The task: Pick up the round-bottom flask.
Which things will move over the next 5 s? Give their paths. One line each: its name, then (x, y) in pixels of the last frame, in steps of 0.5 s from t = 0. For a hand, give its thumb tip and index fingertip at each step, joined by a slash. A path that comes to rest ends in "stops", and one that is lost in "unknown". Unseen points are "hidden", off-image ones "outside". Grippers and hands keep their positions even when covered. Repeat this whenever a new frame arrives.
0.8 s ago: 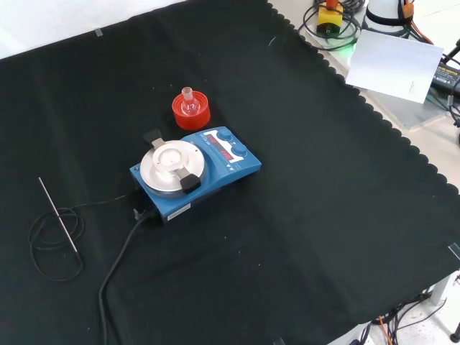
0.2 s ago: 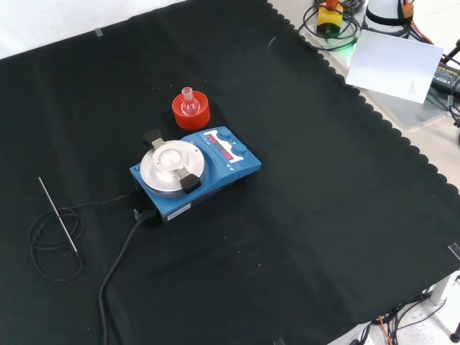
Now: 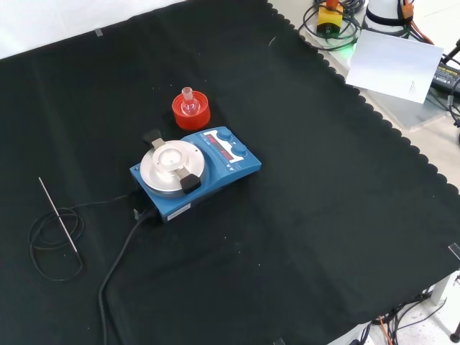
white five-fingered robot hand: outside outside outside outside (195, 45)/(165, 41) (193, 48)/(164, 45) (197, 63)/(167, 61) (200, 77)/(168, 74) (201, 86)/(167, 81) (201, 91)/(168, 86) (199, 94)/(169, 89)

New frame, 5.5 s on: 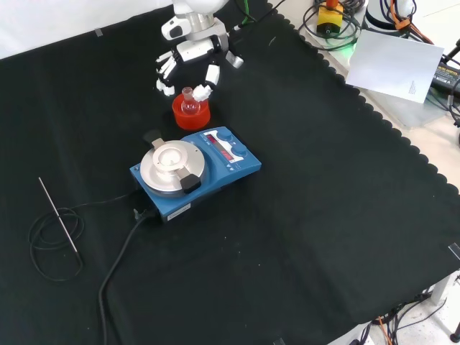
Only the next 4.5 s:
glass round-bottom flask: (190, 103) (189, 103) (189, 102) (188, 102) (189, 102) (189, 102) (189, 102) (187, 100) (183, 92) (181, 85)
white five-fingered robot hand: (198, 96)/(171, 92) (198, 96)/(172, 92) (198, 96)/(173, 92) (198, 96)/(175, 92) (197, 94)/(175, 91) (197, 95)/(177, 92) (197, 95)/(178, 91) (196, 94)/(179, 89) (194, 86)/(177, 81) (193, 78)/(175, 73)

